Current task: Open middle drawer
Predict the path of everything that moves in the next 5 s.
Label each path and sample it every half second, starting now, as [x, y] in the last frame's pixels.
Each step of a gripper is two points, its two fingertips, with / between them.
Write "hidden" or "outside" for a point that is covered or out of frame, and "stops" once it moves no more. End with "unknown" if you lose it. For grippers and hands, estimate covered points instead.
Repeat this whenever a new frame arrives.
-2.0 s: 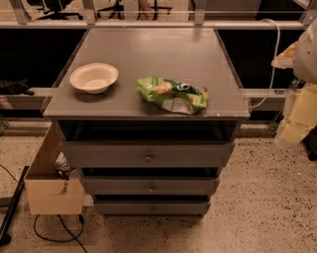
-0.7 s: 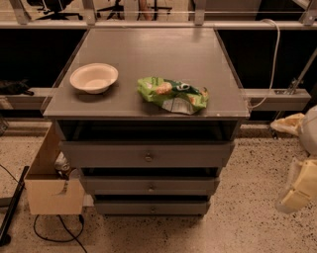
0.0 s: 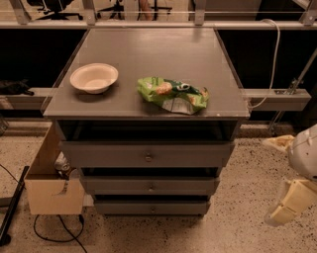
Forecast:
robot gripper: [263, 142]/[269, 222] [260, 144]/[262, 223] [250, 150]/[240, 230] [239, 160]/[224, 235] [233, 162]/[216, 233] [234, 161]/[221, 230] [230, 162]/[219, 230] [215, 163]/[210, 224] [211, 161]/[208, 218] [207, 163]/[208, 217] [205, 170]/[208, 227]

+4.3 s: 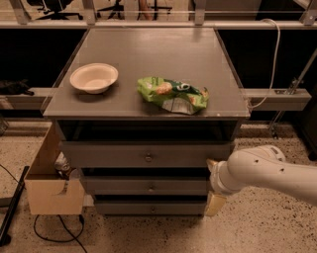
robot gripper: [208, 160]/[208, 214] [205, 168]/[208, 224] [203, 175]/[208, 233] [198, 183]/[205, 241] [189, 185]/[197, 240] [189, 177]/[195, 229] [194, 174]/[197, 225] [190, 173]/[194, 223] [184, 172]/[189, 221] [180, 171]/[186, 218] [181, 170]/[184, 214]

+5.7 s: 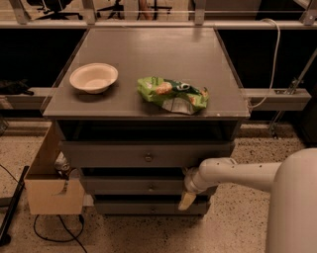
gray wooden drawer with knob: [150, 179] [150, 179] [150, 181] [150, 182] [150, 184] [150, 185] [150, 185] [150, 186] [150, 187] stops
robot gripper: [183, 168]/[181, 209] [180, 170]/[179, 201] [180, 173]/[178, 193] [179, 176]/[178, 192] [180, 179]/[179, 194] [180, 181]/[180, 196] [180, 182]/[180, 197] [181, 180]/[181, 201] [183, 176]/[185, 214] [182, 180]/[184, 211] [182, 187]/[183, 209]

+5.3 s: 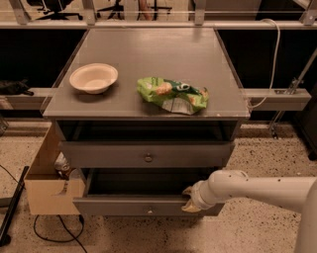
gray wooden drawer with knob: [149, 191] [149, 192] [149, 192] [149, 193] [149, 194] [149, 194] [149, 194] [149, 194] [149, 199] [148, 202] [148, 204]
robot gripper: [183, 192]/[182, 209] [184, 194]/[183, 210] [184, 196]/[183, 212] [184, 196]/[184, 212] [185, 198]/[184, 214] [188, 188]/[191, 228] [187, 190]/[189, 227] [186, 197]/[186, 219] [187, 208]/[187, 225] [187, 214]/[188, 231] [189, 216]/[190, 234]

